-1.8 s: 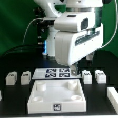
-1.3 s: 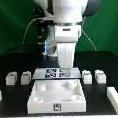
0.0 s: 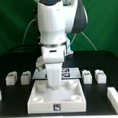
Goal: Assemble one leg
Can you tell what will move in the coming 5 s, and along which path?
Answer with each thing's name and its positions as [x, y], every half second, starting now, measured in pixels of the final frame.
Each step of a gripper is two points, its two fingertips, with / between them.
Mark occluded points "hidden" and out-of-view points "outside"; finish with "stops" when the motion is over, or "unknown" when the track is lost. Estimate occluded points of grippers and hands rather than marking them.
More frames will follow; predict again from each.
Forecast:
white square tabletop: [57, 96] [57, 96] [56, 96] [63, 100] [81, 105] [88, 105] stops
gripper: [56, 88]/[57, 82] [56, 86]/[57, 85] [56, 86]/[57, 85] [61, 87]/[61, 86] [77, 93]/[77, 92] [84, 94]/[83, 93] [84, 95]/[83, 91] [84, 98]/[82, 89] [84, 98]/[82, 89] [90, 86]/[95, 78] [93, 80]/[109, 74]

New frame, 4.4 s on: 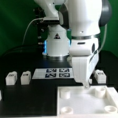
white table leg with tags: [101, 77] [101, 77] [101, 77] [101, 77] [101, 77] [101, 77] [101, 77] [101, 76] [102, 76] [102, 74] [99, 63]
gripper: [88, 88]/[91, 80] [94, 80]/[108, 74] [100, 75]/outside [99, 77]/[117, 74] [97, 73]/[115, 71] [98, 75]/[115, 73] [98, 77]/[114, 75] [99, 78]/[113, 77] [102, 78]/[110, 77] [102, 78]/[110, 77] [101, 69]/[109, 68]

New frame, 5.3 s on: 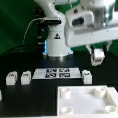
white table leg with tags: [98, 57] [99, 62] [103, 60] [108, 69] [113, 77] [113, 83] [110, 86] [110, 89] [112, 92] [113, 95] [113, 96]
gripper: [95, 54]/[104, 52] [94, 53]/[104, 51] [96, 48]/[107, 46] [96, 49]/[107, 47] [106, 64]/outside [106, 71]/[117, 69] [104, 71]/[116, 69] [102, 78]/[114, 76] [106, 81]/outside [106, 80]/[117, 78] [102, 80]/[114, 78]

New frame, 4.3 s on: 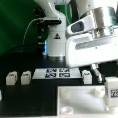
white table leg with tags: [113, 94] [113, 96] [113, 97] [112, 99] [112, 98] [112, 98] [112, 98] [113, 99] [112, 99] [110, 98] [110, 98]
gripper: [106, 81]/[117, 79] [104, 79]/[116, 77] [102, 84]/[114, 82] [105, 87]/[117, 85] [101, 88]/outside [98, 89]/outside [100, 89]/outside [95, 91]/outside [96, 90]/outside [103, 89]/[114, 87] [106, 87]/[117, 88]

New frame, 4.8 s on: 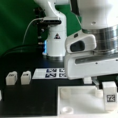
white table leg with tags: [110, 98] [111, 98] [111, 98] [112, 98] [112, 98] [112, 98] [113, 98] [112, 99] stops
gripper: [103, 88]/[115, 87] [113, 87]/outside [114, 85]/outside [100, 83]/outside [101, 87]/outside [102, 91]/outside [107, 89]/outside [108, 89]/[116, 92] [110, 86]/outside [104, 87]/outside [98, 96]/outside

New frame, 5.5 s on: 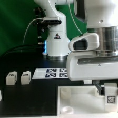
white square tabletop: [88, 105] [88, 105] [87, 105] [87, 105] [87, 105] [87, 105] [85, 104] [88, 104] [88, 100] [86, 104] [86, 104]
white table leg with tags: [111, 100] [111, 100] [110, 100] [110, 100] [110, 100] [110, 100] [107, 100] [111, 100] [113, 101] [108, 100] [108, 100]
gripper: [105, 95]/outside [107, 89]/[114, 93] [111, 88]/[111, 95] [109, 85]/[114, 100] [101, 86]/outside [91, 98]/[117, 98] [99, 97]/[112, 99] [105, 96]/[112, 101] [111, 93]/[110, 99] [111, 90]/[108, 102] [113, 80]/[111, 92]

